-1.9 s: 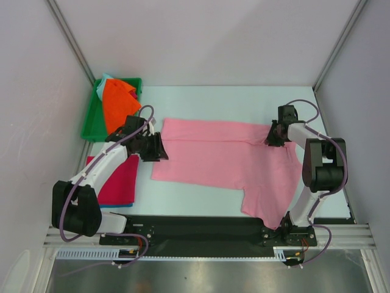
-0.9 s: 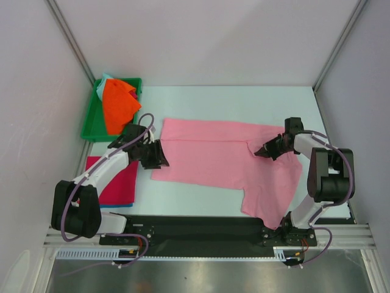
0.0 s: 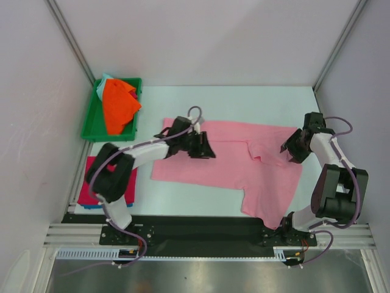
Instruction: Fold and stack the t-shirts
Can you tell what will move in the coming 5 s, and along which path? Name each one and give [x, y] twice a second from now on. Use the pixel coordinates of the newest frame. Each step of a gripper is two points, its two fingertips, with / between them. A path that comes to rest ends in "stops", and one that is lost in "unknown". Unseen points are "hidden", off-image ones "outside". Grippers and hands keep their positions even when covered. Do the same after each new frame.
robot's left gripper: [209, 157]/[215, 157] [248, 152]/[251, 150] [248, 159]/[252, 156] [253, 157]/[257, 154] [254, 158]/[255, 158] [252, 156]/[252, 156] [251, 156]/[251, 156] [252, 155]/[252, 154] [256, 147]/[256, 147] [255, 141]/[255, 141] [255, 141]/[255, 141]
robot's right gripper: [282, 152]/[290, 160] [289, 162]/[294, 166] [288, 159]/[295, 165] [283, 161]/[290, 166] [285, 156]/[286, 157] [283, 146]/[289, 151] [284, 150]/[292, 156] [283, 160]/[287, 162] [280, 143]/[285, 146] [285, 145]/[293, 151] [275, 161]/[281, 165]

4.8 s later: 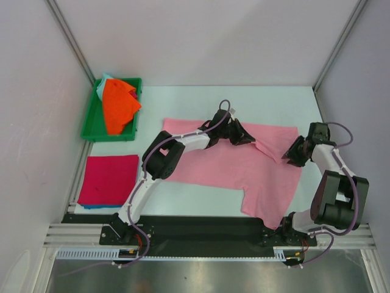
robot's left gripper: [255, 141]/[255, 141] [255, 141]/[255, 141] [254, 141]/[254, 141] [254, 141]/[254, 141] [254, 141]/[254, 141] [253, 142]/[253, 142] [251, 147]/[251, 147] [250, 154]/[250, 154] [249, 156]/[249, 156] [249, 157]/[249, 157] [244, 159]/[246, 158]
robot's right gripper: [283, 158]/[288, 162] [276, 158]/[281, 161] [278, 161]/[283, 163] [279, 160]/[284, 163] [280, 160]/[281, 160] [280, 156]/[282, 158] [285, 153]/[285, 153] [282, 162]/[282, 162] [284, 164]/[284, 164] stops

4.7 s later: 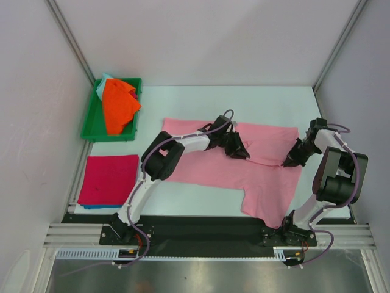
robot's left gripper: [247, 158]/[249, 157] [238, 155]/[244, 153] [244, 160]/[250, 157] [251, 159]/[252, 159] [250, 159]/[250, 159] [245, 161]/[252, 157] [248, 155]/[253, 152] [246, 156]/[251, 154] [249, 155]/[249, 155] [247, 154]/[247, 154] [246, 152]/[246, 152]

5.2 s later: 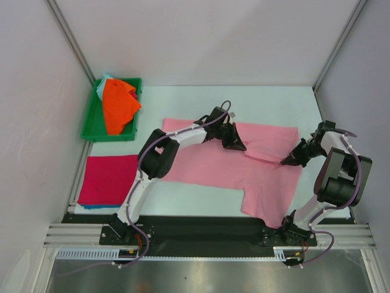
pink t-shirt: [236, 162] [236, 162] [236, 162] [236, 162] [237, 159] [238, 155] [239, 152] stops
robot's left gripper: [246, 150]/[246, 150] [235, 155]/[240, 153] [195, 128]/[201, 126] [177, 128]/[183, 125] [176, 129]/[181, 125] [176, 124]/[180, 119] [177, 116]/[181, 111] [170, 109]/[176, 104] [172, 151]/[179, 147] [167, 175]/[170, 172] [158, 183]/[165, 174]
robot's right gripper: [282, 163]/[282, 163] [286, 161]/[288, 165] [295, 133]/[300, 139] [292, 127]/[297, 132] [294, 128]/[294, 128] [295, 121]/[295, 121] [293, 112]/[293, 112] [303, 111]/[308, 117] [310, 110]/[317, 118] [280, 139]/[290, 147] [287, 156]/[299, 166]

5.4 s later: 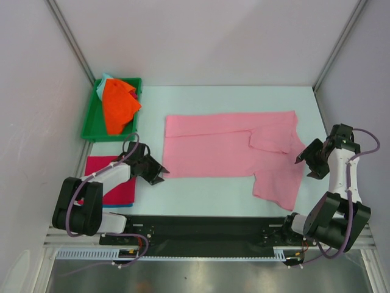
pink t-shirt: [239, 151] [239, 151] [238, 151] [238, 151] [238, 151] [237, 154] [236, 157] [235, 148] [235, 142] stops
robot's left gripper: [163, 179]/[168, 172] [162, 172]/[162, 172] [157, 167]/[157, 167] [158, 167]/[158, 167] [158, 168]/[158, 168] [156, 177]/[156, 177] [155, 180]/[155, 180] [158, 155]/[158, 155] [163, 144]/[163, 144] stops
robot's right gripper: [296, 163]/[308, 174] [295, 165]/[306, 176] [290, 184]/[297, 191] [291, 185]/[296, 190] [293, 187]/[293, 187] [298, 194]/[298, 194] [301, 186]/[301, 186] [298, 153]/[298, 153] [295, 137]/[295, 137] [297, 138]/[297, 138] [294, 140]/[294, 140]

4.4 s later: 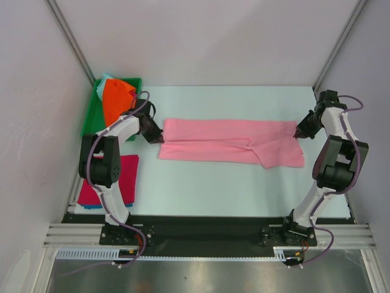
robot's left gripper: [163, 142]/[163, 142] [164, 142]/[164, 142] [152, 136]/[161, 131] [175, 142]/[180, 140] [176, 146]/[178, 145] [174, 146]/[176, 145] stops
robot's right gripper: [296, 137]/[296, 137] [294, 141]/[294, 141] [298, 127]/[303, 132] [251, 139]/[252, 140] [244, 154]/[244, 154] [250, 150]/[250, 150] [248, 138]/[248, 138] [250, 139]/[250, 139] [252, 151]/[252, 151] [251, 144]/[251, 144] [253, 147]/[253, 147]

